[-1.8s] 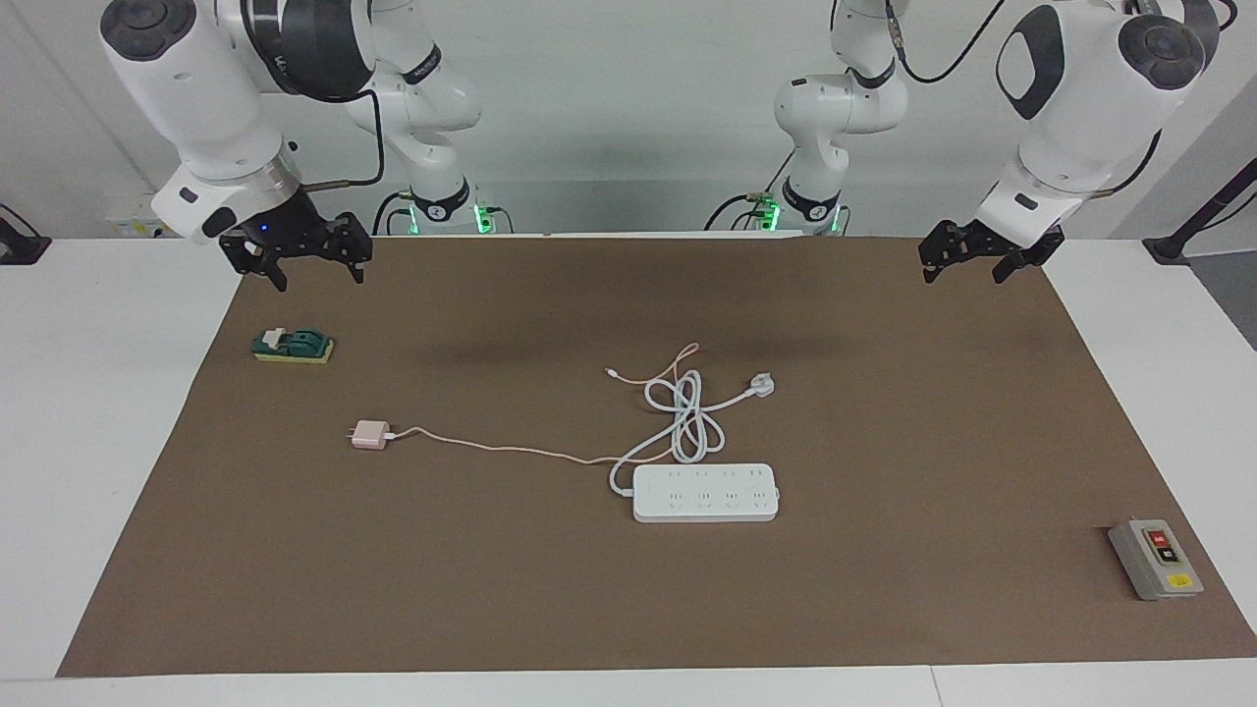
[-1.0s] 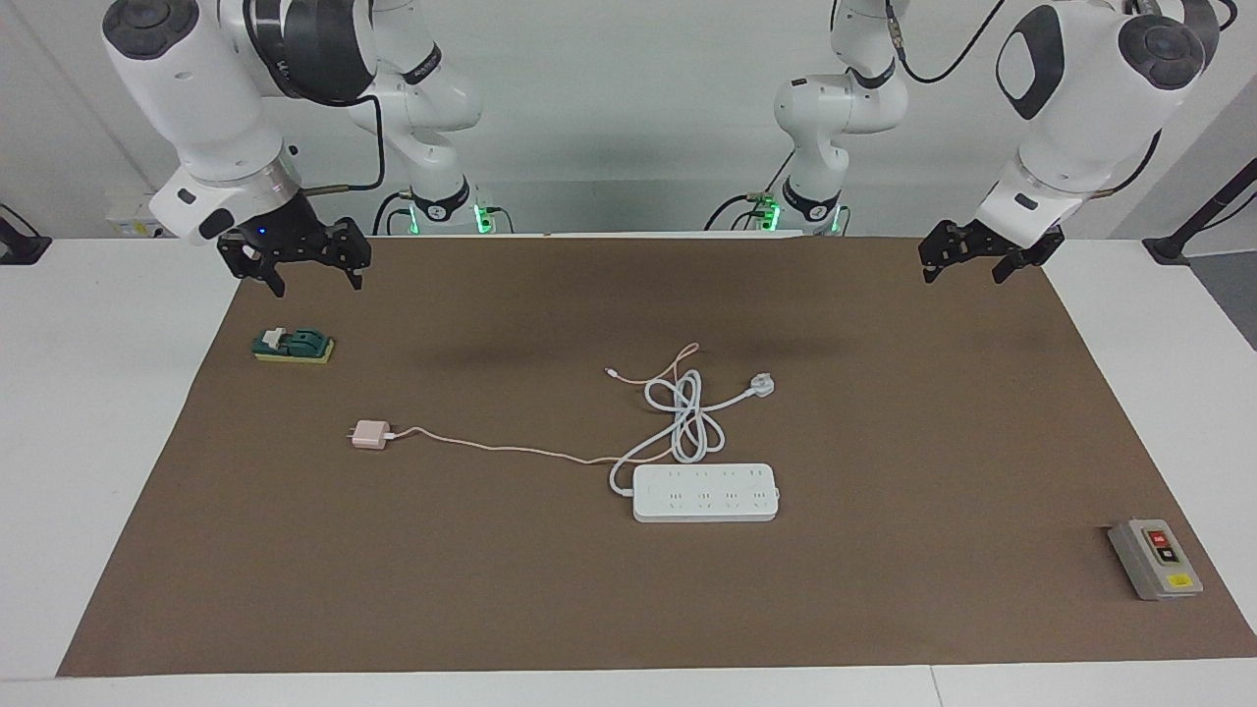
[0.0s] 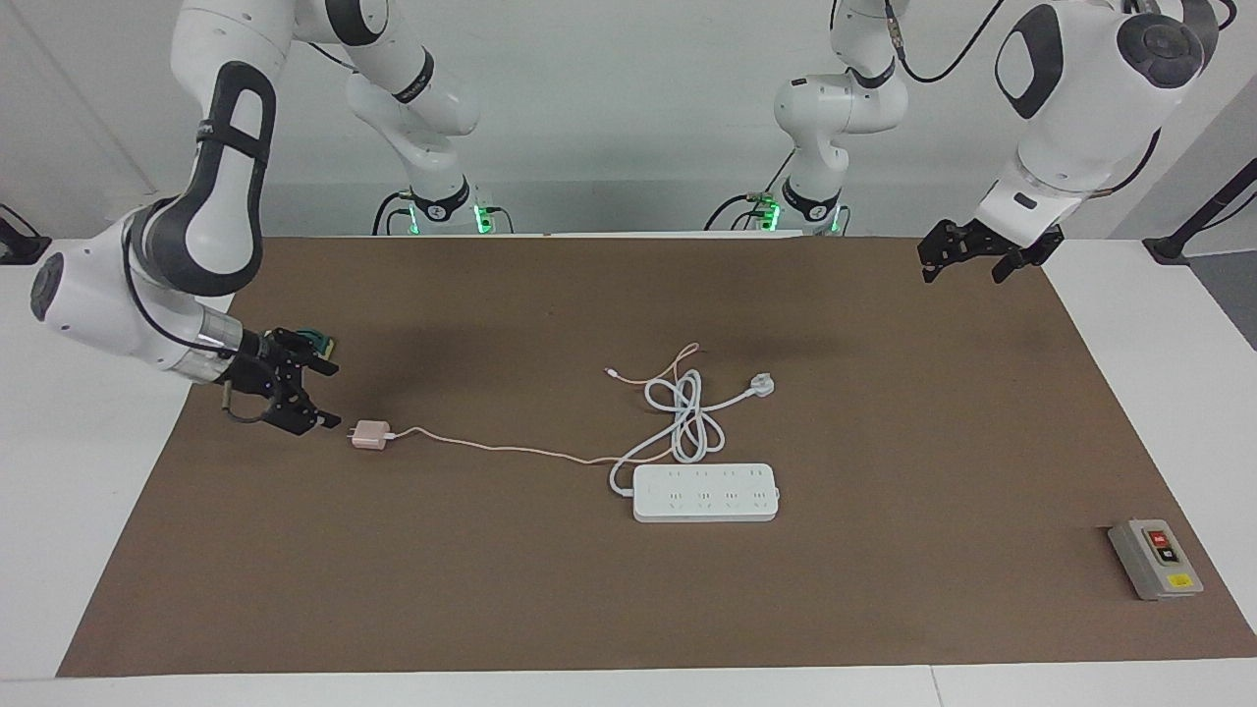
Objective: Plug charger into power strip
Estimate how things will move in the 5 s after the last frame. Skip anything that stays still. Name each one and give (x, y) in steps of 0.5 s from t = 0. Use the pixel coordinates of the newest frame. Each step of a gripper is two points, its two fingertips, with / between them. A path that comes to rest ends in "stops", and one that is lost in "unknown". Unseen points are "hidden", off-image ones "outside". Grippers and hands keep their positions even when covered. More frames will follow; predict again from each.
pink charger with cable: (369, 434) (369, 434) (369, 434) (369, 436) (370, 440) (390, 439) (475, 421) (568, 400) (692, 372) (706, 366) (718, 361)
robot's left gripper: (929, 276)/(993, 276) (933, 278)/(997, 277) (937, 288)/(1000, 286) (934, 314)/(993, 310) (921, 334)/(977, 326) (913, 344)/(965, 334) (897, 346)/(950, 338) (882, 350)/(933, 343) (862, 377)/(901, 391) (861, 374)/(871, 398) (812, 367)/(808, 391)
robot's right gripper: (332, 366)/(337, 413) (360, 412)/(356, 461) (380, 415)/(376, 463) (378, 419)/(374, 466) (380, 434)/(378, 460) (404, 432)/(402, 458) (495, 407)/(496, 436) (626, 385)/(630, 413) (697, 363)/(702, 390) (712, 356)/(717, 383) (716, 353)/(722, 379)

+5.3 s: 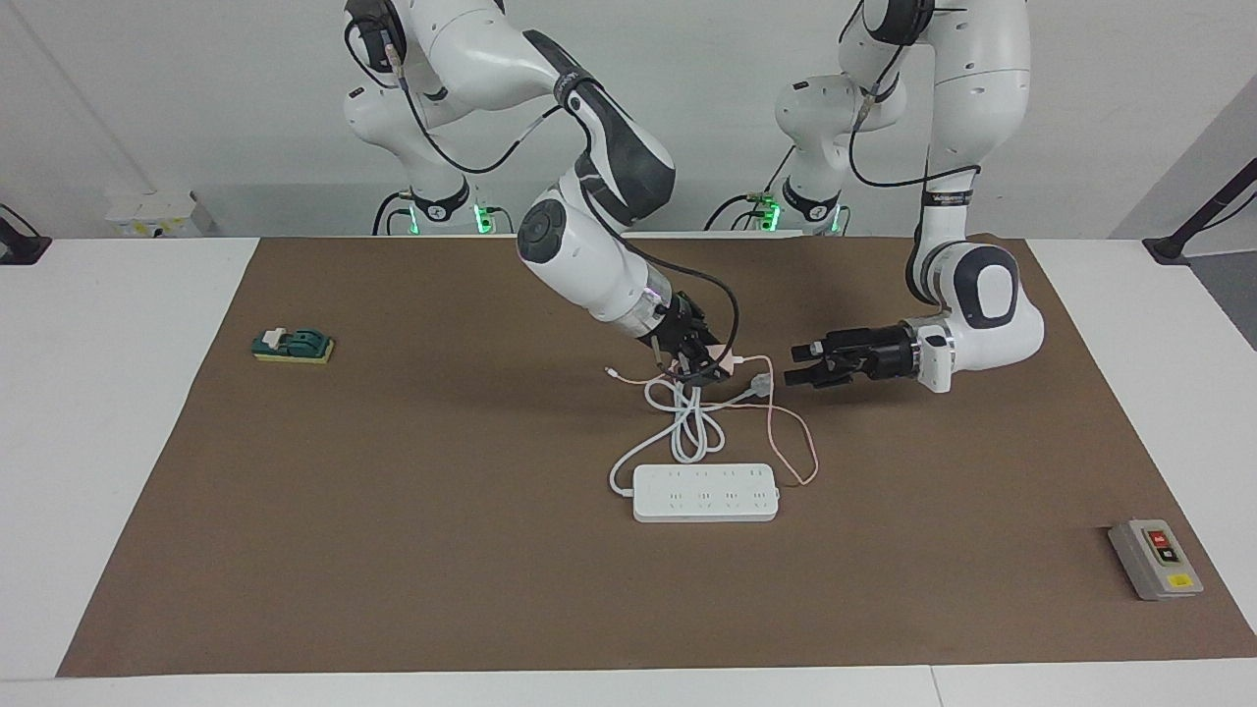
pink charger with cable: (721, 359) (717, 359) (717, 360) (716, 361) (716, 362) (717, 363) (718, 366) (728, 373) (763, 384) (774, 415) (776, 449)
robot's left gripper: (789, 353)/(781, 376) (740, 340)/(735, 370) (732, 343)/(726, 376) (720, 344)/(716, 378) (711, 345)/(708, 375) (706, 351)/(705, 371) (705, 356)/(704, 367) (710, 361)/(710, 372) (763, 372)/(769, 385) (844, 422)/(858, 435) (789, 444)/(803, 460)
robot's right gripper: (717, 352)/(723, 378) (716, 352)/(722, 379) (715, 353)/(721, 379) (712, 355)/(718, 381) (711, 355)/(717, 382) (712, 355)/(718, 381) (712, 356)/(717, 382) (695, 344)/(703, 396) (576, 361)/(582, 415) (415, 347)/(461, 370) (298, 313)/(373, 307)

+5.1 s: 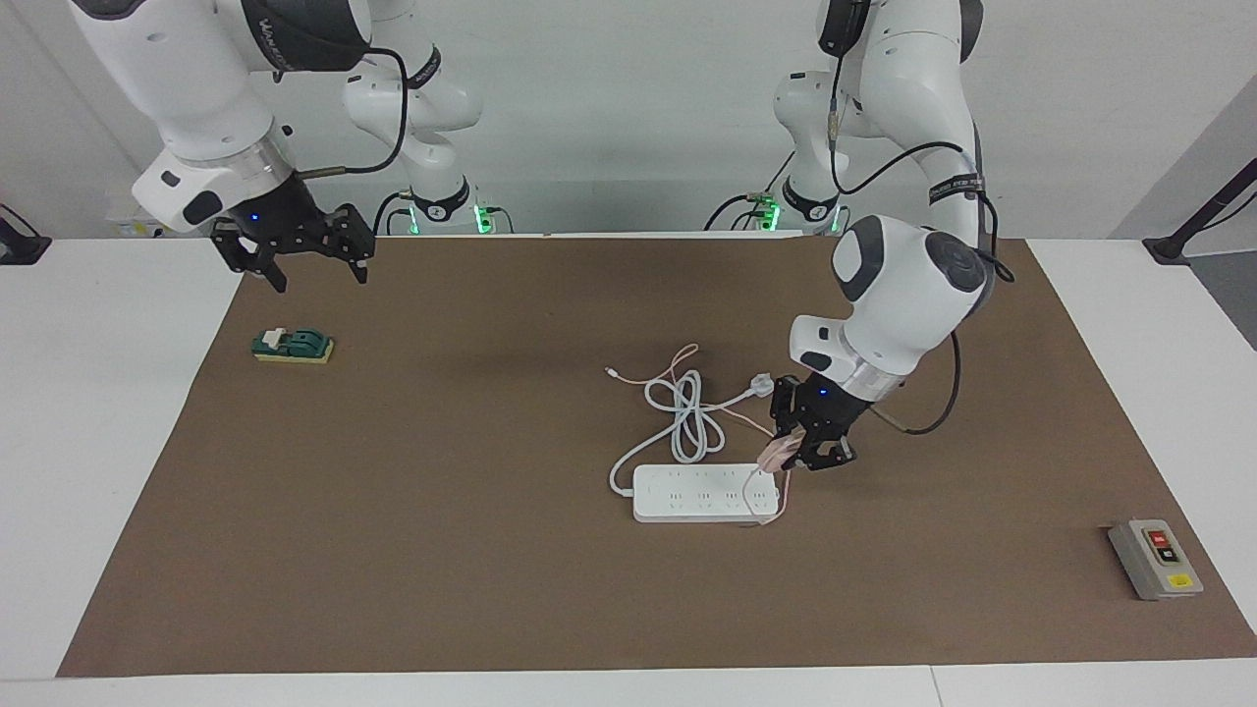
pink charger with cable: (776, 454) (746, 448) (766, 454) (764, 460) stops
robot's left gripper: (783, 447)/(796, 463) (749, 443)/(757, 459) (773, 448)/(779, 463) (772, 457)/(777, 472) (769, 459)/(774, 474) stops
robot's right gripper: (291, 301)/(366, 294) (291, 249)/(362, 241) (279, 252)/(351, 248) stops

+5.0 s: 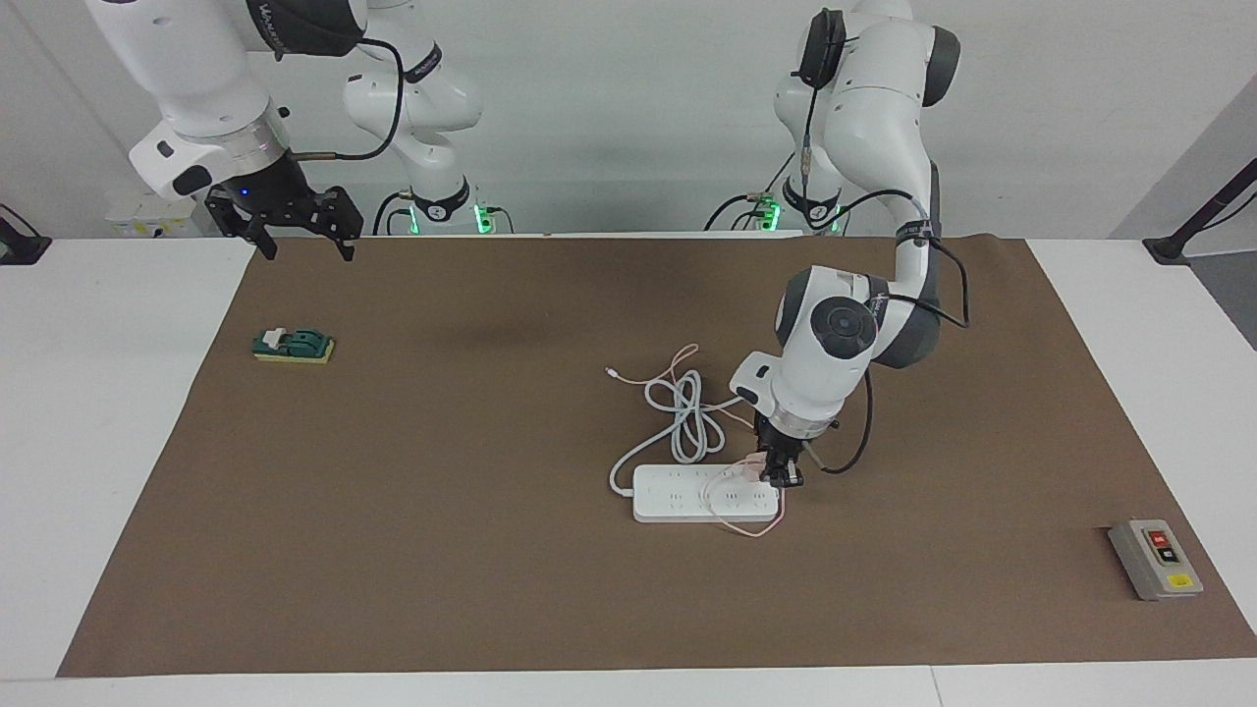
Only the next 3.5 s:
robot's left gripper: (761, 462)/(766, 478) (761, 463)/(765, 479) (760, 464)/(765, 480) (748, 467)/(756, 497) (783, 430)/(807, 481) (892, 316)/(953, 357) (927, 246)/(994, 254) (964, 230)/(1025, 225)

